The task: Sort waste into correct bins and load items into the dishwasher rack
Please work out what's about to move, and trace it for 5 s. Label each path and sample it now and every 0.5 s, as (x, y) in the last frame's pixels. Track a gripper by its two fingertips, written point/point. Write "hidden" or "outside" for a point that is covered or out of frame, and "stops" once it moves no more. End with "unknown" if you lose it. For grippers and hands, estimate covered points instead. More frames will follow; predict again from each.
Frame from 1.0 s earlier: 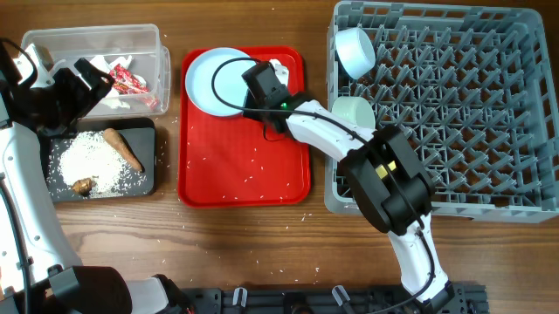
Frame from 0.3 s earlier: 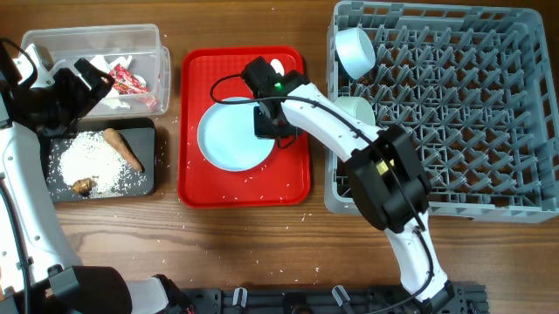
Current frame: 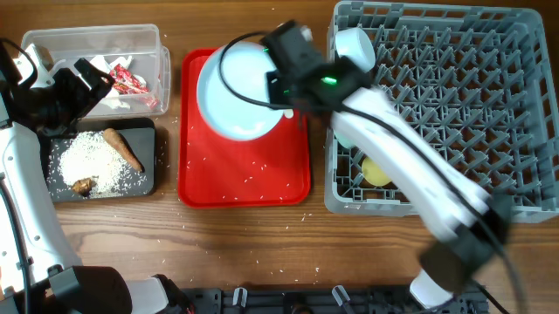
light blue plate: (245, 91) (390, 63) (416, 70) (411, 77) stops
white plastic spoon: (281, 87) (281, 87) (281, 87) (281, 87) (281, 87) (281, 87) (279, 90) (288, 100) (386, 103) (422, 135) (419, 144)
robot's right gripper: (289, 82)/(289, 82) (463, 51)/(463, 51) (455, 52)/(455, 52) (386, 72)/(434, 62) (281, 28)/(315, 25) (268, 66)/(291, 68) (273, 85)/(284, 87) (273, 106)/(274, 106) (394, 71)/(396, 71) (424, 139)/(424, 140) (421, 104)/(432, 150)

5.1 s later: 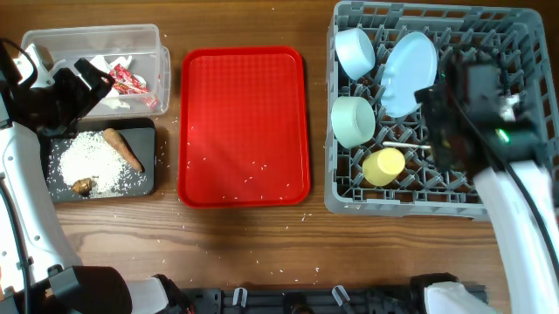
robot's left gripper: (81, 112)/(113, 80) (81, 112)/(113, 80) (81, 112)/(113, 80) (81, 112)/(113, 80) (81, 112)/(113, 80) (81, 112)/(113, 80) (92, 66)/(148, 63) (142, 159)/(189, 162) (143, 165)/(189, 166) stops
robot's right gripper: (429, 96)/(445, 143) (410, 166)/(457, 174) (404, 141)/(460, 129) (381, 167)/(426, 156) stops

